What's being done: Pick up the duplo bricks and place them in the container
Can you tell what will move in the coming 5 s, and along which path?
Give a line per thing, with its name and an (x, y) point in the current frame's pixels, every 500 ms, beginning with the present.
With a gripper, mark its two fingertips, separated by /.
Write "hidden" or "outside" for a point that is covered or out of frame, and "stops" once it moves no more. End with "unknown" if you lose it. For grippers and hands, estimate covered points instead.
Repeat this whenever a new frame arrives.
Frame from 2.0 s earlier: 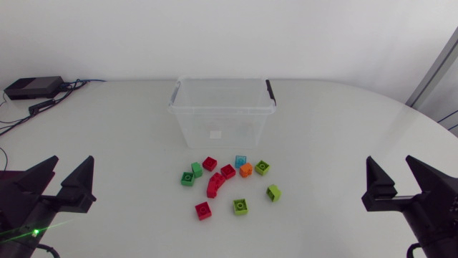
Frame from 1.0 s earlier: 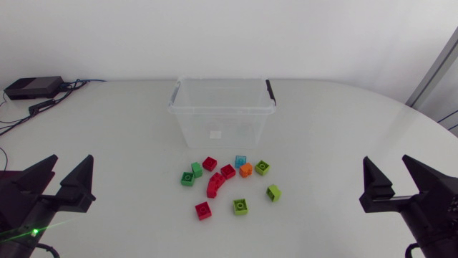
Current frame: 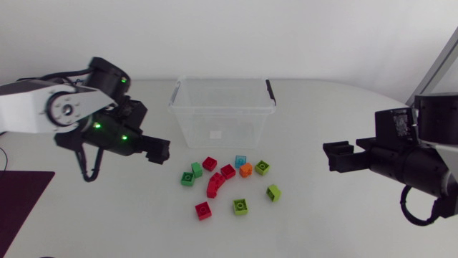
green duplo brick: (188, 179) (188, 179) (188, 179) (182, 179) (185, 136) (189, 83) (196, 116) (198, 130) stops
lime duplo brick: (273, 192) (273, 192) (273, 192) (273, 192) (273, 180) (272, 165) hidden hidden (243, 125) (247, 124) (247, 124)
robot's left gripper: (143, 154)/(170, 162) (173, 170)/(198, 178) (178, 180)/(196, 186) (181, 184)/(190, 186) (172, 139)/(182, 141) (186, 83)/(197, 84) (184, 85)/(204, 86) (168, 84)/(192, 96) (176, 143)/(191, 164) (186, 161)/(197, 182) (191, 168)/(202, 187)
robot's right gripper: (319, 150)/(354, 146) (295, 172)/(325, 165) (280, 189)/(307, 178) (266, 204)/(287, 191) (268, 198)/(274, 194) (268, 172)/(274, 168) (261, 104)/(268, 100) (246, 85)/(252, 82) (234, 94)/(252, 86) (246, 86)/(274, 74) (255, 156)/(279, 140)

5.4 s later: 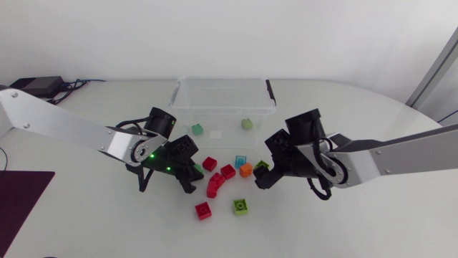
green duplo brick: (198, 130) (198, 130) (198, 130) (201, 128) (210, 125) stops
green duplo brick: (198, 170) (186, 125) (183, 99) (193, 110) (204, 133) stops
lime duplo brick: (262, 168) (263, 167) (265, 157) (264, 125) (252, 80) (239, 112) (229, 137) stops
red duplo brick: (203, 211) (203, 211) (203, 211) (203, 211) (203, 211) (203, 211) (203, 211) (204, 210) (195, 181) (189, 116) (192, 83)
robot's left gripper: (198, 172)/(202, 180) (187, 138)/(193, 145) (187, 89)/(195, 93) (180, 83)/(200, 90) (177, 119)/(195, 137) (196, 179)/(204, 209) (198, 201)/(203, 228) (203, 211)/(205, 222) (196, 187)/(200, 198) (186, 114)/(193, 123) (190, 83)/(199, 89)
robot's right gripper: (253, 174)/(273, 159) (255, 174)/(271, 160) (261, 165)/(268, 159) (259, 126)/(268, 120) (245, 88)/(254, 83) (236, 94)/(249, 86) (244, 109)/(268, 93) (246, 196)/(265, 167) (249, 232)/(256, 197) (242, 225)/(246, 192) (240, 223)/(241, 197)

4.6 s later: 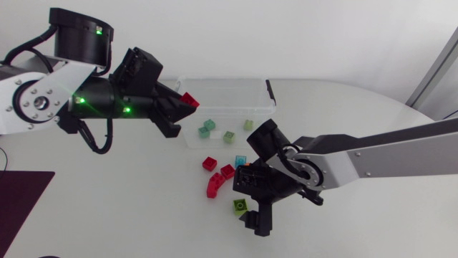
lime duplo brick: (240, 207) (240, 207) (251, 187) (250, 117) (238, 102) (218, 123) (214, 128) stops
red duplo brick: (188, 102) (192, 78) (200, 113) (201, 122) (201, 126) (201, 126) hidden hidden hidden (201, 126) (201, 126)
red duplo brick: (212, 190) (212, 190) (212, 190) (212, 190) (212, 190) (212, 190) (212, 190) (208, 186) (204, 130) (193, 86) (204, 100)
orange duplo brick: (245, 170) (245, 170) (245, 170) (245, 170) (245, 170) (245, 170) (245, 170) (245, 170) (245, 170) (246, 169) (252, 153)
robot's left gripper: (188, 105)/(195, 113) (191, 82)/(200, 87) (190, 78)/(207, 86) (184, 99)/(203, 114) (197, 163)/(209, 184) (200, 179)/(216, 197) (205, 185)/(220, 195) (206, 188)/(212, 191) (201, 131)/(208, 134) (190, 82)/(198, 84) (196, 93)/(209, 96)
robot's right gripper: (241, 224)/(244, 192) (240, 222)/(241, 201) (251, 198)/(253, 187) (254, 118)/(260, 109) (238, 88)/(245, 83) (236, 85)/(257, 72) (253, 114)/(280, 99) (248, 165)/(271, 148) (241, 177)/(262, 162) (240, 178)/(255, 167) (249, 166)/(256, 161)

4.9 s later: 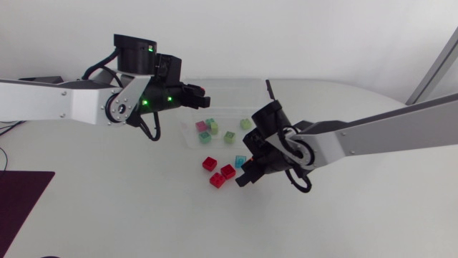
red duplo brick: (200, 93) (223, 130) stops
red duplo brick: (210, 164) (210, 164) (210, 164) (210, 164) (210, 164) (209, 162) (190, 136) (177, 90) (181, 80) (185, 77) (186, 76)
orange duplo brick: (250, 164) (256, 110) hidden hidden (246, 129) (246, 129) (246, 129) hidden hidden hidden hidden
robot's left gripper: (197, 94)/(205, 96) (180, 91)/(198, 100) (187, 148)/(197, 165) (197, 156)/(210, 169) (202, 161)/(217, 172) (205, 164)/(213, 170) (187, 139)/(195, 144) (175, 96)/(184, 100) (180, 85)/(189, 88) (184, 82)/(193, 85) (185, 80)/(193, 83)
robot's right gripper: (246, 174)/(254, 169) (253, 120)/(263, 114) (244, 94)/(254, 90) (237, 91)/(250, 85) (242, 94)/(269, 83) (247, 152)/(272, 137) (231, 178)/(251, 161) (224, 175)/(243, 160) (223, 177)/(241, 162) (227, 176)/(244, 162) (230, 165)/(250, 155)

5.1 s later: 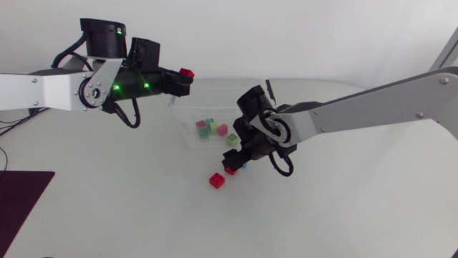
red duplo brick: (186, 75) (189, 78) (198, 82) (202, 85) hidden hidden (216, 140) hidden hidden hidden hidden
red duplo brick: (217, 181) (217, 181) (217, 181) (217, 181) hidden (215, 156) (235, 104) (232, 115) hidden hidden hidden
robot's left gripper: (185, 80)/(193, 83) (186, 84)/(194, 87) (196, 85)/(204, 87) (196, 94)/(211, 98) (169, 75)/(195, 85) (141, 104)/(165, 120) (181, 155)/(199, 179) (208, 164)/(226, 184) (220, 163)/(239, 179) (222, 165)/(237, 175) (226, 172)/(236, 178)
robot's right gripper: (230, 166)/(249, 155) (218, 185)/(236, 171) (213, 190)/(229, 174) (212, 193)/(226, 176) (212, 196)/(221, 185) (216, 170)/(224, 163) (237, 102)/(246, 98) (237, 86)/(249, 82) (239, 97)/(261, 90) (259, 107)/(283, 100) (270, 125)/(294, 117)

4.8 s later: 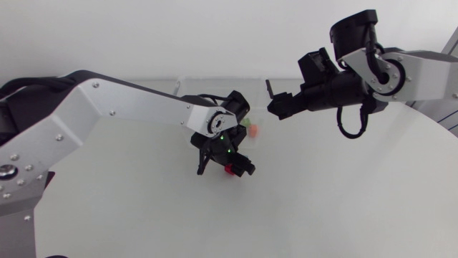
red duplo brick: (231, 168) (223, 178) (216, 123) (204, 88) (208, 109) (198, 131) (195, 135) (197, 137) stops
translucent blue duplo brick: hidden (241, 161) (241, 161) (241, 161) (241, 161) (240, 154) (243, 100) (242, 107) (240, 133) stops
robot's left gripper: (225, 168)/(240, 177) (218, 179)/(226, 184) (208, 128)/(218, 134) (197, 89)/(207, 93) (198, 88)/(213, 93) (190, 78)/(215, 86) (145, 68)/(177, 75) (104, 90)/(140, 99) (57, 101)/(99, 110) (38, 118)/(84, 126) (41, 136)/(86, 143)
robot's right gripper: (266, 113)/(289, 106) (269, 158)/(289, 145) (255, 190)/(269, 172) (242, 177)/(253, 159) (237, 176)/(246, 160) (239, 171)/(243, 164) (242, 112)/(248, 105) (235, 92)/(247, 83) (258, 66)/(288, 50) (342, 86)/(390, 69) (373, 121)/(424, 111)

